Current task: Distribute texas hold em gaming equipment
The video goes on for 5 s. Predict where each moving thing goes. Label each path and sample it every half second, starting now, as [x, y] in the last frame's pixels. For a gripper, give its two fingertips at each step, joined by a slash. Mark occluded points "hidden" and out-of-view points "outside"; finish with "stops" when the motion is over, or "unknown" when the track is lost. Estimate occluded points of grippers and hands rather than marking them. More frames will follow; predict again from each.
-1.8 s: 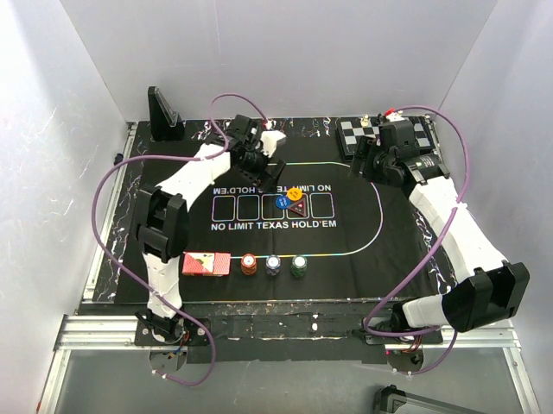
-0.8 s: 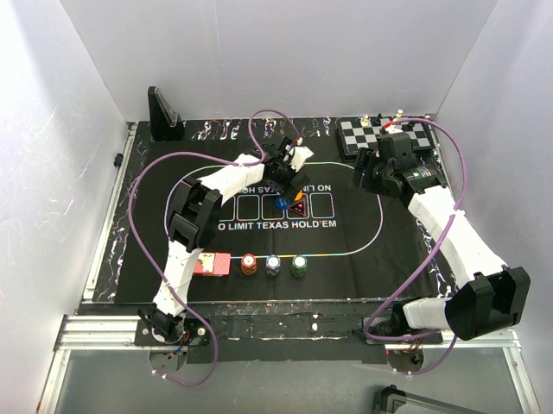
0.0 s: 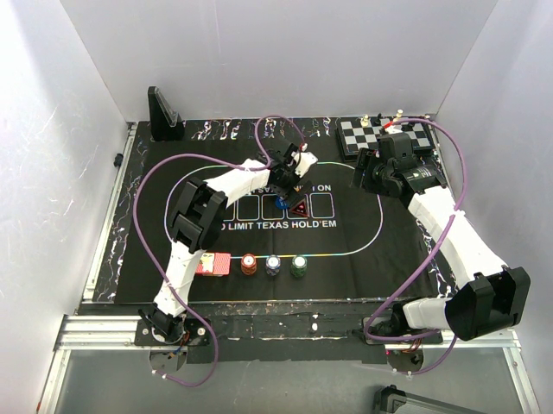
blue round blind button: [283, 202] [278, 203] hidden hidden [245, 198] [245, 198] [244, 199] [233, 204] [209, 211] [186, 216] [186, 216]
left gripper: [276, 200]/[289, 207] [272, 202]/[284, 208] [266, 207]/[278, 212] [238, 208]/[248, 212] [220, 203]/[232, 206] [238, 195]/[252, 200] [241, 195]/[254, 202] [228, 201]/[240, 207] [203, 208]/[215, 214] [181, 209]/[194, 216] [190, 185]/[205, 190]
right gripper: [353, 185]/[368, 191] [353, 186]/[369, 192] [353, 186]/[369, 192] [352, 187]/[368, 193] [350, 189]/[366, 194] [346, 191]/[363, 196] [344, 191]/[361, 197] [343, 192]/[361, 197] [327, 190]/[346, 193] [306, 190]/[326, 190] [284, 203]/[305, 200]

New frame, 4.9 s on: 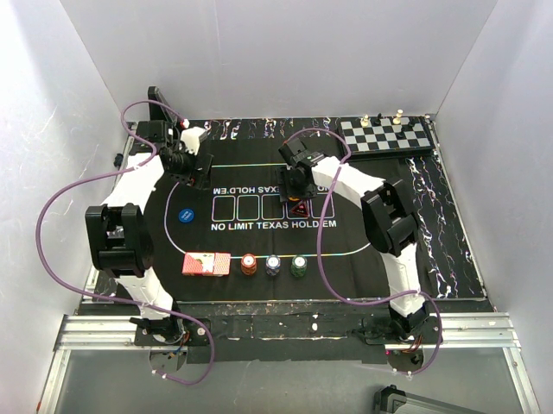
red and black triangular marker: [299, 209] [304, 209] [311, 209] [314, 208] stops
right gripper: [283, 202]/[305, 199] [291, 209]/[310, 206] [312, 215]/[329, 213] [308, 205]/[326, 203] [297, 201]/[316, 197] [299, 208]/[318, 203] [303, 210]/[321, 206] [310, 206]/[328, 203] [307, 197]/[327, 194] [307, 201]/[327, 199] [308, 203]/[327, 201]

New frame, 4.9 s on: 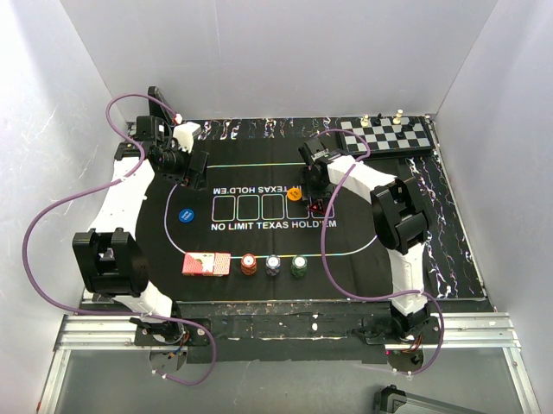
red and black triangular marker: [317, 206] [321, 210] [350, 228] [358, 234] [360, 235] [360, 235] [360, 235] [360, 235] [360, 235] hidden hidden
yellow round blind button: [295, 194] [295, 194] [295, 194] [295, 194] hidden hidden [295, 176] [296, 170] stops
left gripper: [187, 186]/[202, 191] [187, 188]/[202, 192] [187, 188]/[202, 193] [187, 189]/[203, 193] [188, 187]/[204, 192] [187, 186]/[203, 190] [184, 184]/[200, 188] [179, 186]/[195, 189] [172, 190]/[190, 192] stops
right gripper: [307, 202]/[327, 199] [314, 211]/[330, 210] [329, 215]/[346, 213] [307, 197]/[326, 195] [292, 208]/[310, 206] [288, 196]/[304, 195] [289, 179]/[304, 178] [274, 189]/[288, 192] [244, 218]/[257, 228] [232, 248]/[250, 259] [229, 259]/[246, 269]

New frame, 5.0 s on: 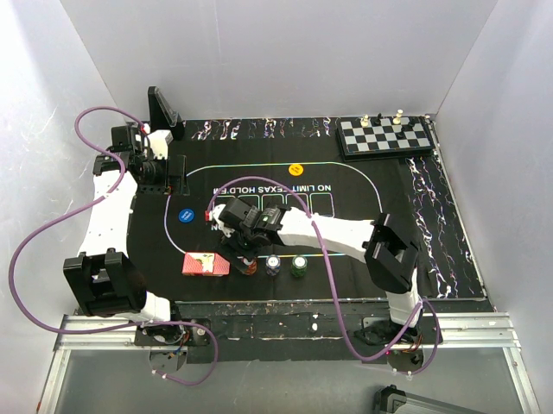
small stack of red poker chips: [249, 261] [249, 261] [249, 261] [249, 261] [248, 260] hidden hidden hidden hidden hidden [216, 219]
left gripper: [168, 193]/[187, 195] [169, 194]/[187, 196] [168, 194]/[187, 196] [168, 196]/[187, 198] [168, 196]/[187, 198] [164, 193]/[183, 194] [158, 189]/[177, 190] [158, 188]/[177, 190] [158, 189]/[178, 190] [157, 191]/[177, 191] [155, 193]/[175, 193]
right gripper: [229, 260]/[246, 270] [232, 263]/[248, 272] [235, 264]/[250, 271] [235, 264]/[248, 272] [236, 260]/[251, 266] [228, 242]/[242, 249] [216, 221]/[230, 228] [211, 216]/[223, 224] [209, 218]/[221, 225] [210, 214]/[223, 222] [215, 208]/[230, 218]

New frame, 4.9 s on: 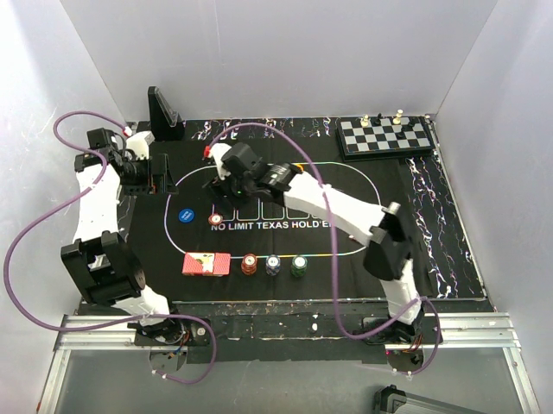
small stack of red poker chips: [249, 264] [249, 264] [249, 264] [249, 264] [249, 264] [249, 261] [256, 236] [278, 194] [307, 180] stops
right gripper: [213, 204]/[228, 214] [225, 233]/[240, 243] [233, 252]/[248, 262] [236, 256]/[250, 264] [239, 260]/[253, 267] [240, 259]/[253, 265] [248, 235]/[262, 238] [271, 194]/[285, 193] [299, 181]/[314, 179] [300, 179]/[316, 178] [289, 177]/[309, 177]

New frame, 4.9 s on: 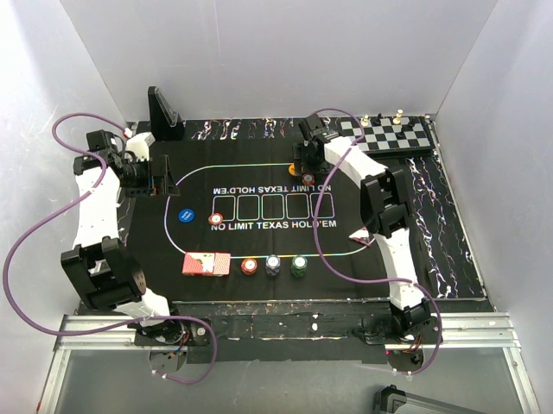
small stack of red poker chips: [249, 266] [249, 266] [249, 266] [249, 266] [249, 266] [249, 266] [250, 259] [282, 233] [331, 225] [338, 232] [342, 238]
right gripper: [296, 173]/[317, 172] [240, 202]/[255, 212] [230, 248]/[247, 257] [232, 264]/[253, 260] [235, 265]/[254, 261] [239, 266]/[255, 262] [242, 260]/[257, 256] [275, 233]/[289, 231] [323, 225]/[339, 223] [331, 230]/[347, 229] [334, 235]/[351, 234]

